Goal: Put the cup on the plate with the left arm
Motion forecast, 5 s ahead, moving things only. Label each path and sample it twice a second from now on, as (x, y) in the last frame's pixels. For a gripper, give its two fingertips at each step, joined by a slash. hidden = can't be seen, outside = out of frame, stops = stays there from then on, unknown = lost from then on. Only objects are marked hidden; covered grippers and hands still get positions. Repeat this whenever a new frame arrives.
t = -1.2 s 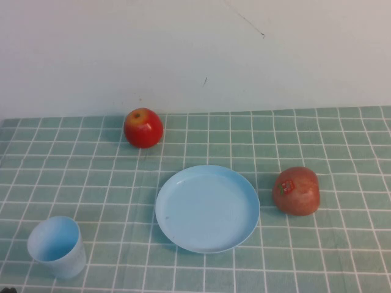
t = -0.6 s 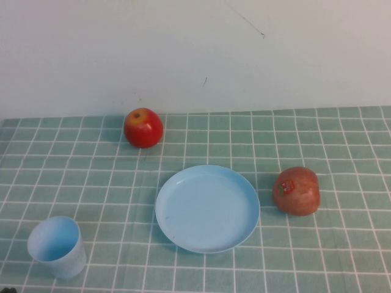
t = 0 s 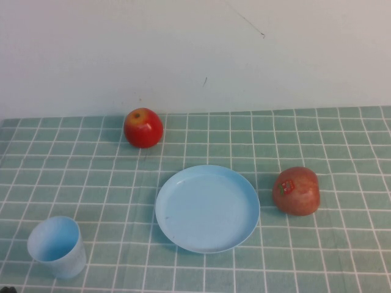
light blue cup: (57, 247) (57, 247) (57, 247) (57, 247) (57, 247) (57, 247) (75, 250) (122, 210) (171, 156) (188, 172) (198, 182)
robot's left gripper: outside outside outside outside outside outside/(21, 230) (23, 251)/(50, 247) (94, 214)/(95, 214) (164, 159)/(165, 159) (184, 179)/(188, 180) (193, 125)/(198, 126)

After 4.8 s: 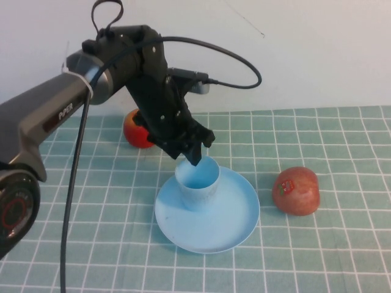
robot's left gripper: (181, 157)/(198, 163) (189, 63)/(189, 63) (123, 121)/(123, 121) (14, 261)/(15, 262) outside outside outside outside outside outside outside

